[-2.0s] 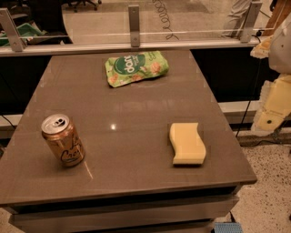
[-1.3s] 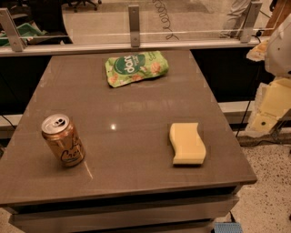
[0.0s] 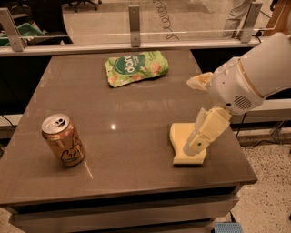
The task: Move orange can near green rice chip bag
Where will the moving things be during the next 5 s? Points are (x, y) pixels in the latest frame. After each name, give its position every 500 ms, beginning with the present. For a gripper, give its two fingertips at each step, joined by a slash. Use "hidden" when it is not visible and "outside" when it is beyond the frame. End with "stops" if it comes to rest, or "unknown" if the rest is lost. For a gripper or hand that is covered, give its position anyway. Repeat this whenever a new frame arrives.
orange soda can: (64, 141) (64, 141) (64, 141) (64, 141) (64, 141) (64, 141) (64, 141) (63, 140) (67, 138) (88, 108) (105, 94)
robot gripper with cream fingers: (187, 83)/(186, 152) (164, 86)/(164, 155) (155, 84)/(155, 154) (136, 83)/(137, 150) (106, 89)/(108, 154) (78, 99)/(81, 162) (56, 111)/(58, 167) (56, 119)/(51, 159) (61, 121)/(53, 154) (85, 92)/(76, 124) (102, 79)/(93, 108)

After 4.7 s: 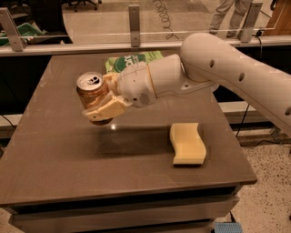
orange soda can: (95, 98) (110, 92) (124, 85) (141, 76) (158, 67) (169, 62) (169, 65) stops
robot gripper with cream fingers: (92, 83)/(83, 113) (107, 77)/(98, 106) (122, 71)/(112, 98) (138, 63)/(129, 87) (155, 54)/(146, 77) (165, 50)/(158, 71) (165, 54)/(158, 72) (165, 57)/(158, 73) (165, 57)/(157, 73) (166, 57)/(157, 75) (171, 55)/(160, 79)

